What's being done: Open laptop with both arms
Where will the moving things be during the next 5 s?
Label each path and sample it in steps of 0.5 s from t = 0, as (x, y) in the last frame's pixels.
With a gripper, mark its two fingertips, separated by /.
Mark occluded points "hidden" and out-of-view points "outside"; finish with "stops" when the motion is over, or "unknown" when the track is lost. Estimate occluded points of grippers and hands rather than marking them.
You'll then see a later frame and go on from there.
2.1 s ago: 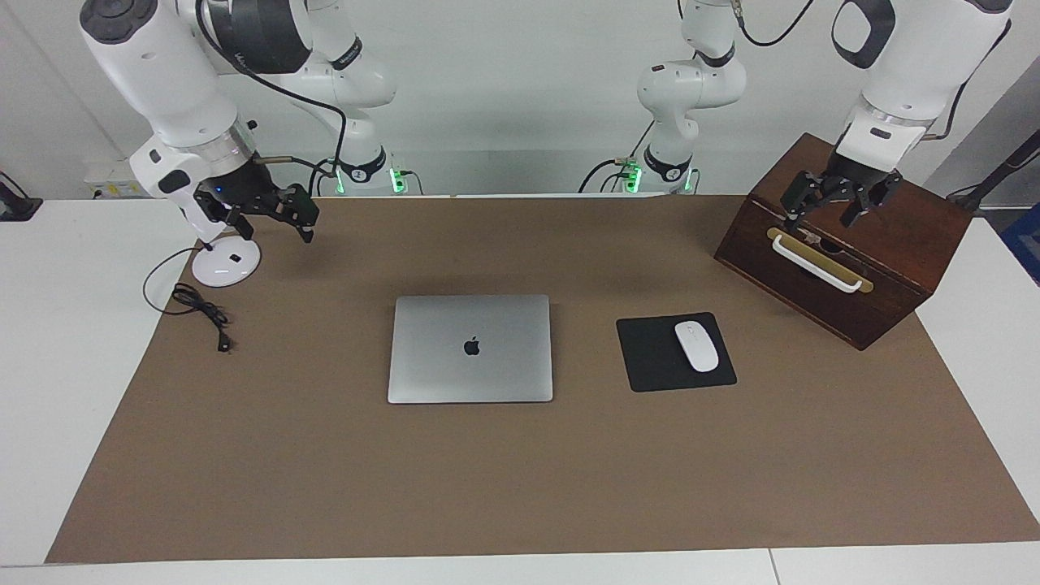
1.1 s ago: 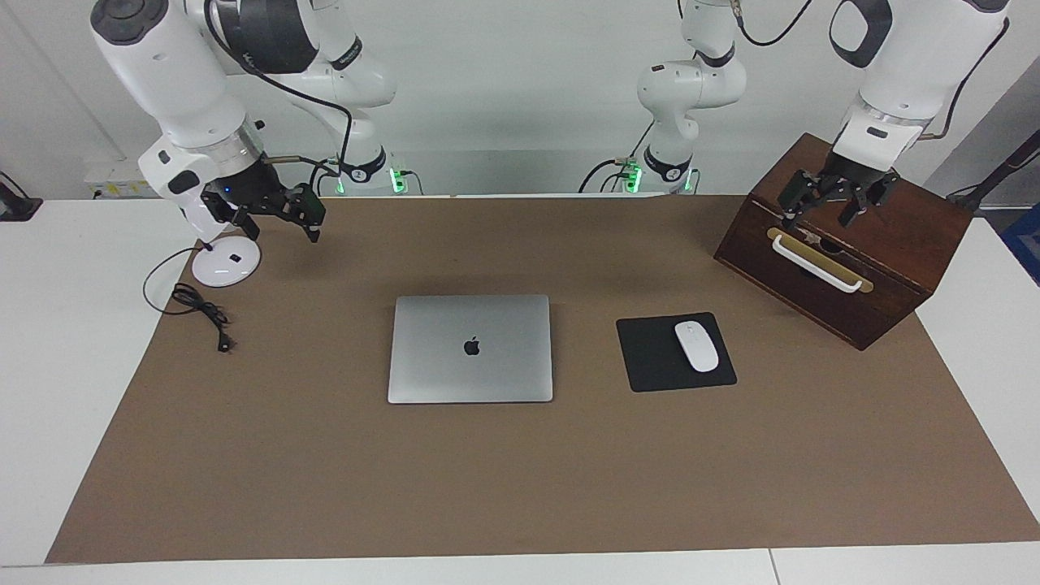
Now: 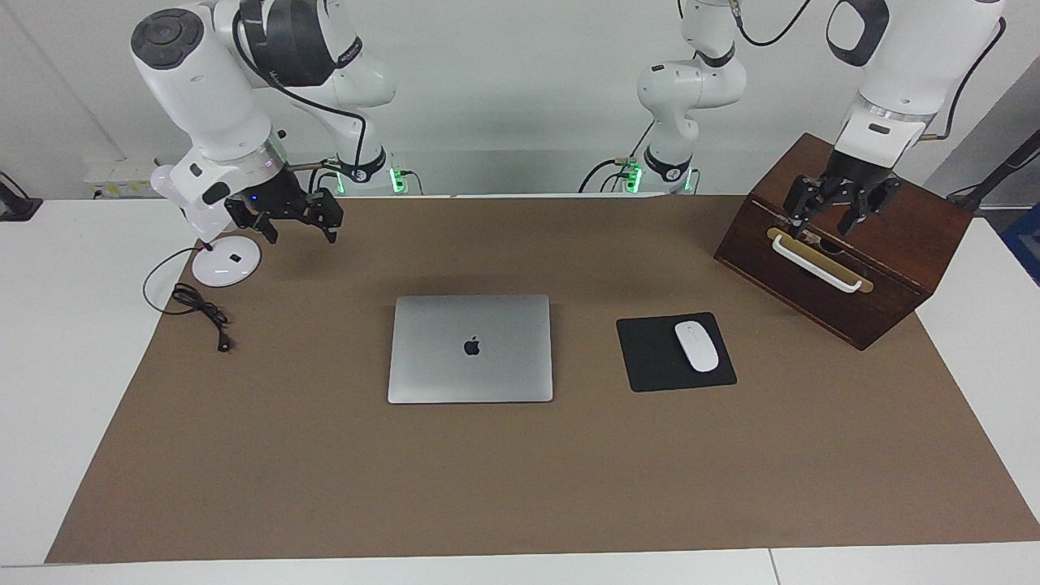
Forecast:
robot's left gripper: (805, 241)/(827, 239) (811, 240)/(812, 240) (763, 250)/(764, 250) (710, 264)/(711, 265) (665, 279)/(665, 279) (618, 289)/(619, 289) (598, 285)/(598, 286) (581, 282)/(581, 282) (568, 284)/(568, 284) (550, 291)/(551, 292) (548, 295)/(549, 295)
robot's right gripper: (282, 242)/(336, 236) (283, 244)/(337, 235) (285, 245)/(338, 234) (324, 240)/(375, 224) (366, 248)/(412, 229) (396, 259)/(436, 240) (415, 270)/(451, 254) (423, 283)/(456, 266) stops

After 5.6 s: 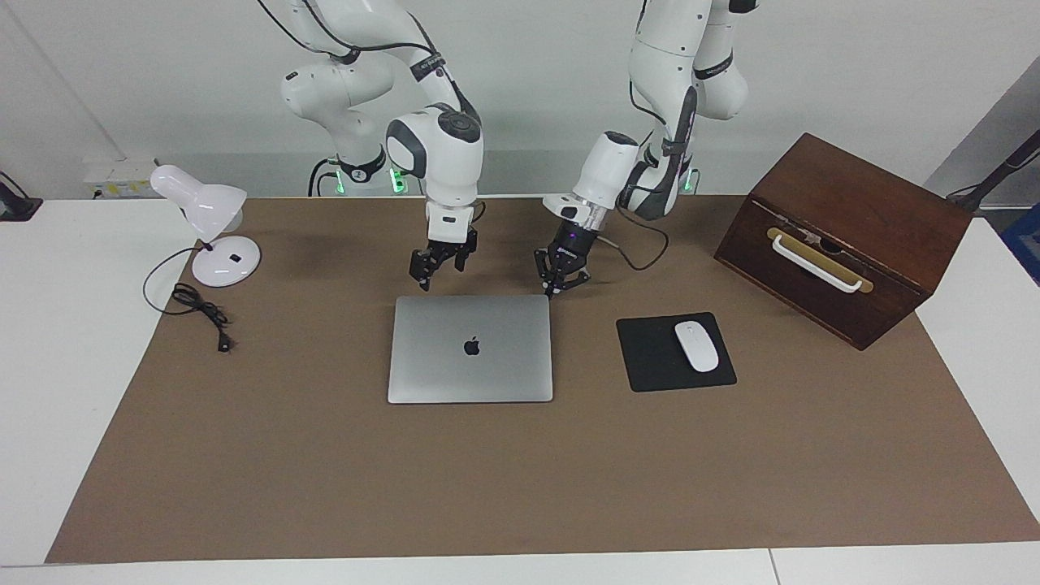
robot's right gripper: (426, 289)/(458, 272) (426, 290)/(457, 272) (425, 290)/(457, 272) (428, 292)/(460, 274) (428, 298)/(457, 280) (429, 300)/(458, 281) (424, 308)/(455, 290) (422, 313)/(453, 294) (419, 319)/(450, 300) stops

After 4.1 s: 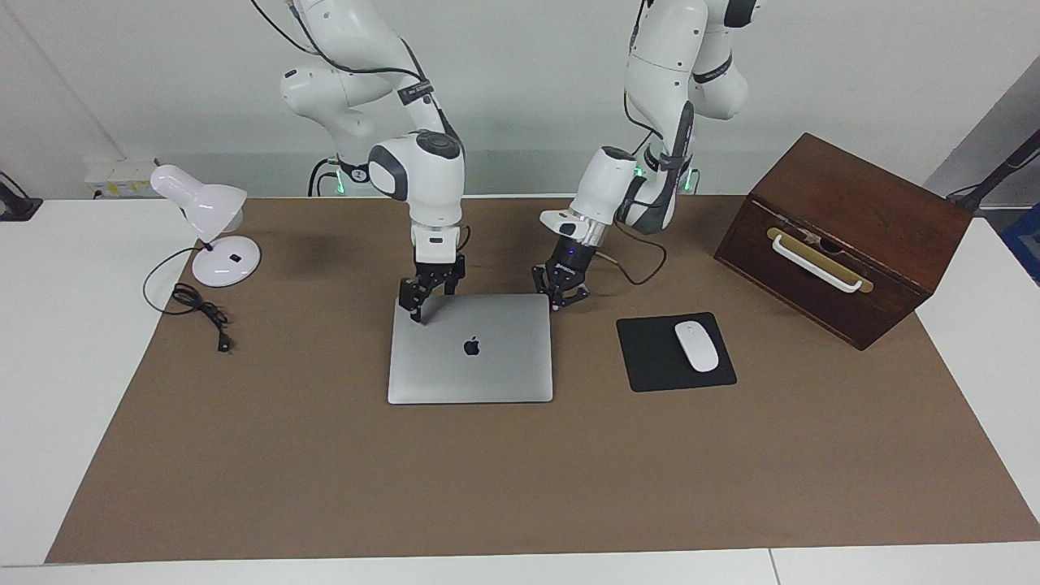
robot's right gripper: (417, 321)/(448, 301) (416, 321)/(447, 301) (410, 318)/(443, 299) (404, 318)/(440, 298) (384, 325)/(424, 304) (372, 340)/(415, 317) (357, 365)/(404, 339) (352, 384)/(401, 358) (346, 397)/(397, 370) (354, 368)/(405, 340) (333, 318)/(386, 293)

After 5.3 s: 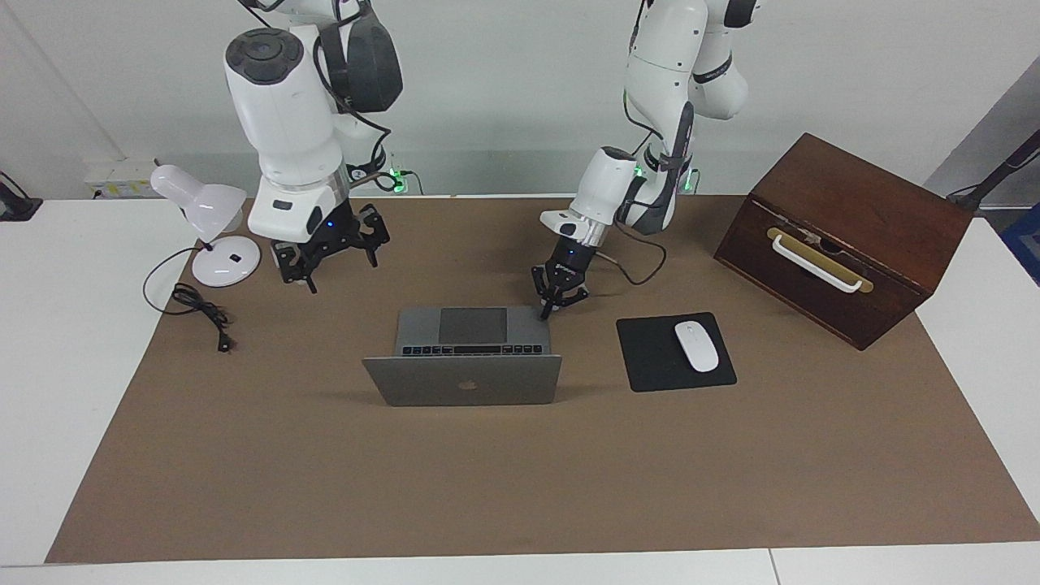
robot's left gripper: (543, 320)/(544, 320) (542, 315)/(542, 316) (562, 298)/(563, 299) (614, 285)/(614, 285) (684, 244)/(684, 244) (726, 223)/(750, 229) (741, 217)/(794, 224) (752, 218)/(804, 219) (779, 202)/(832, 200) (791, 198)/(842, 193) (792, 210)/(843, 205)
robot's right gripper: (312, 285)/(368, 262) (265, 234)/(324, 223) (244, 224)/(302, 216) (251, 224)/(310, 216) (241, 228)/(300, 220) (238, 227)/(296, 220) (232, 224)/(292, 218) (227, 223)/(287, 216) stops

